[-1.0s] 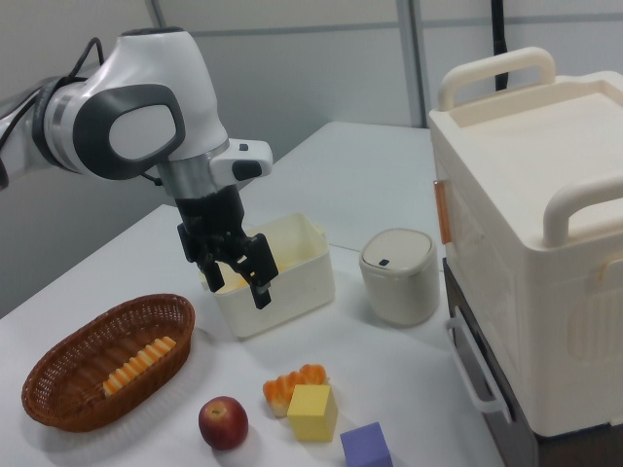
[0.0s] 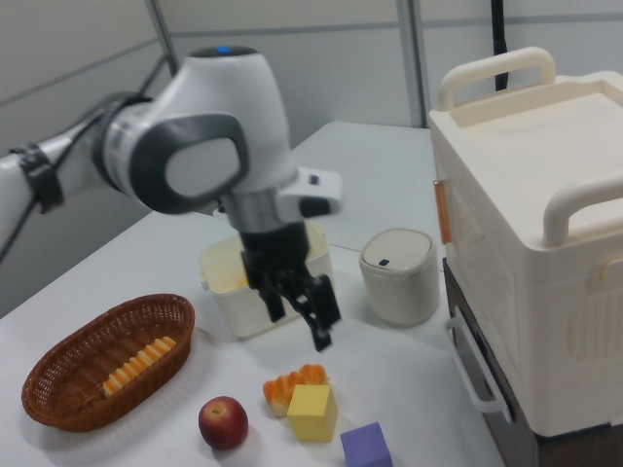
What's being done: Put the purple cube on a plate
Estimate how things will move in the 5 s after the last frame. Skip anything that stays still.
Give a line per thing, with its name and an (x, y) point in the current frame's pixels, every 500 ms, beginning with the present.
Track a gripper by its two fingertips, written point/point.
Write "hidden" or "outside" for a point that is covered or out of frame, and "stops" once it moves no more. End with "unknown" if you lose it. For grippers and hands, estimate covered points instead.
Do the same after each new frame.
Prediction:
gripper: (322, 346)/(281, 320) (365, 401)/(334, 363) (376, 441)/(359, 396) outside/(358, 431) outside/(364, 446) outside/(376, 444) outside outside outside outside (378, 393)/(335, 365)

